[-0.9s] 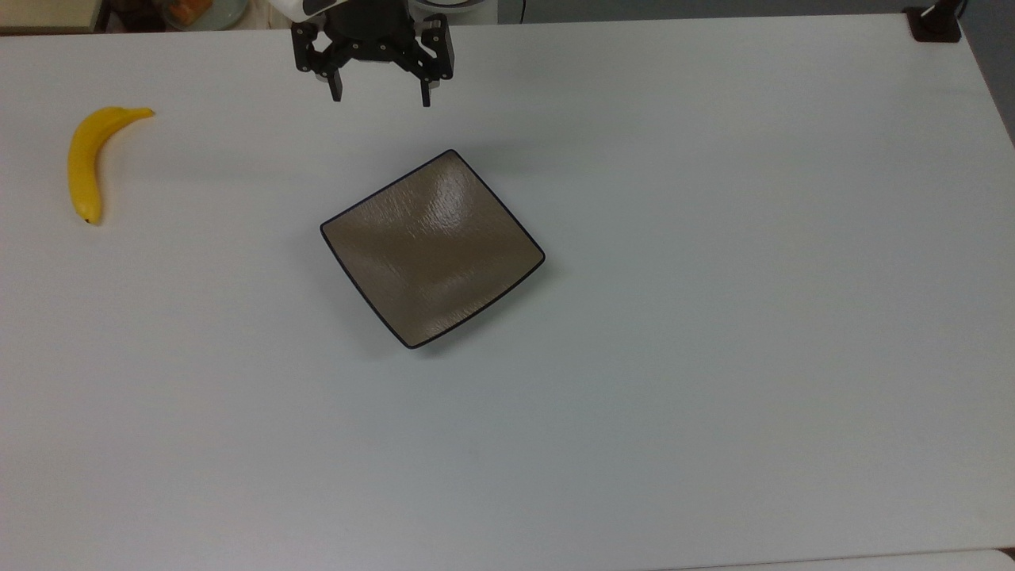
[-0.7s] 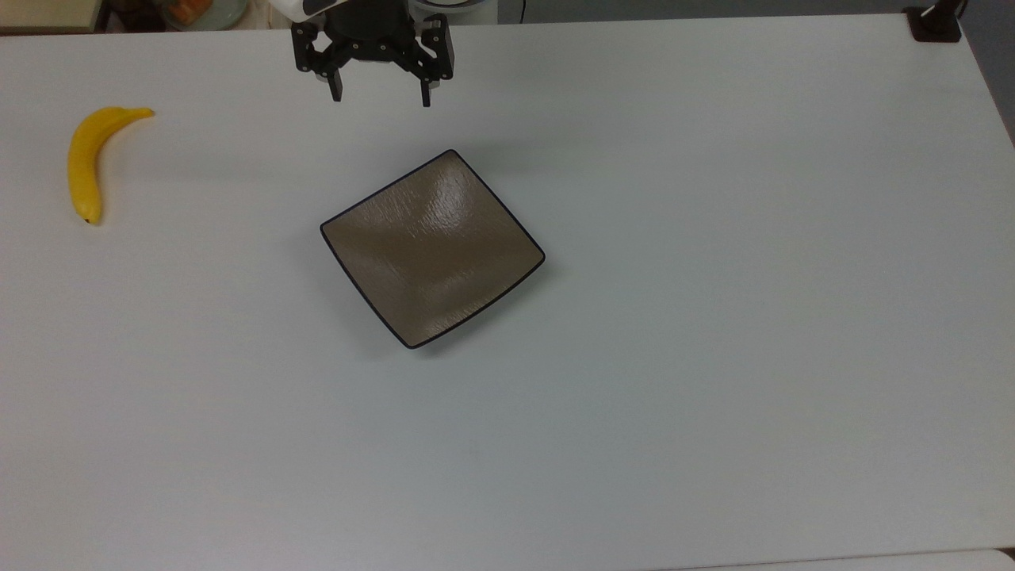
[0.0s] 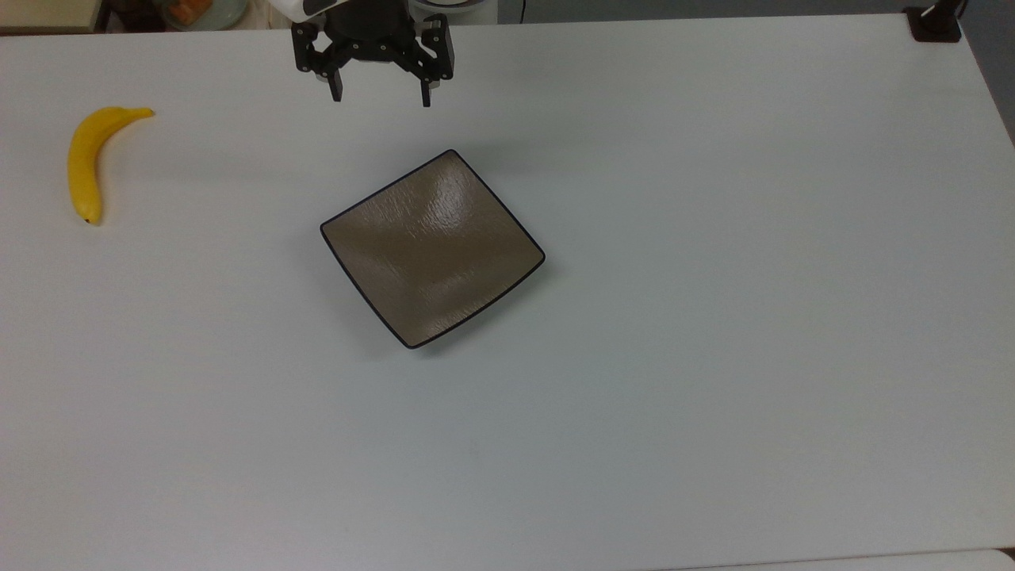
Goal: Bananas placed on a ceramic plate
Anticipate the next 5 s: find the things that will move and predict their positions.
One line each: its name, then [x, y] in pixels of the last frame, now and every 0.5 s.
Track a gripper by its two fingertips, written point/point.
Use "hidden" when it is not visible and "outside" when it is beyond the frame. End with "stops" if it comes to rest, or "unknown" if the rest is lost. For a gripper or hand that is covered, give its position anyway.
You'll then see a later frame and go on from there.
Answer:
yellow banana: [92, 155] [92, 155] [92, 155] [92, 155] [92, 155] [92, 155] [93, 156] [96, 157] [95, 158] [103, 166] [224, 192]
gripper: [346, 98]/[425, 102] [329, 97]/[408, 103] [275, 89]/[354, 101] [165, 86]/[242, 101] [77, 124]/[152, 142] [48, 137]/[120, 157] [64, 150]/[132, 165] [88, 161]/[138, 172] [102, 167]/[124, 172] [93, 179]/[116, 184] [209, 194]/[232, 199]

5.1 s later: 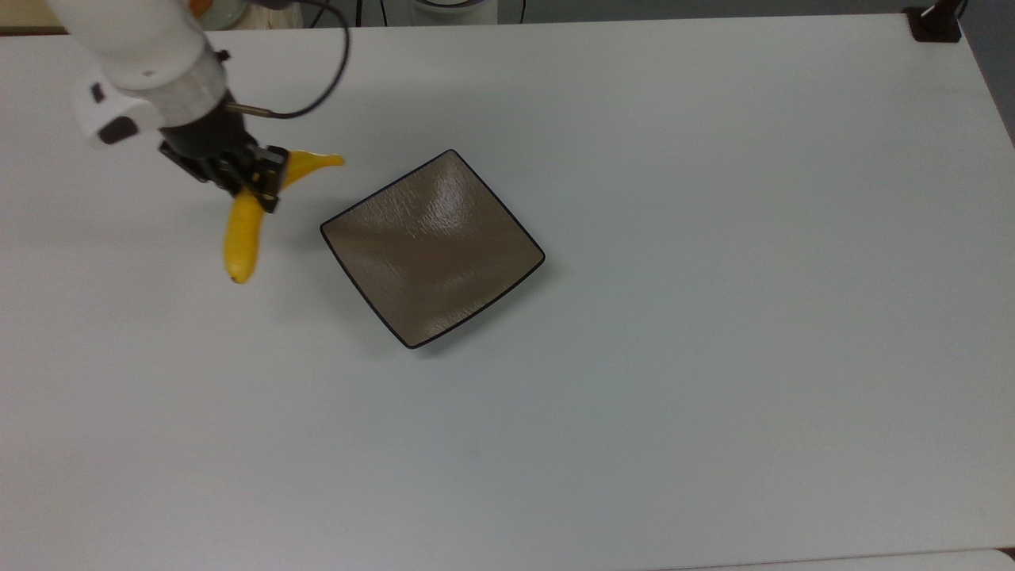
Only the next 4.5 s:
yellow banana: [262, 200] [374, 217] [411, 257] [426, 255] [438, 252] stops
gripper: [248, 204]/[270, 208] [360, 216]/[384, 219] [361, 211]/[421, 217] [352, 204]/[428, 210] [306, 161]/[387, 165] [302, 105]/[382, 104] [274, 88]/[352, 91] [294, 90]/[373, 86] [346, 80]/[428, 72] [368, 76]/[451, 66]

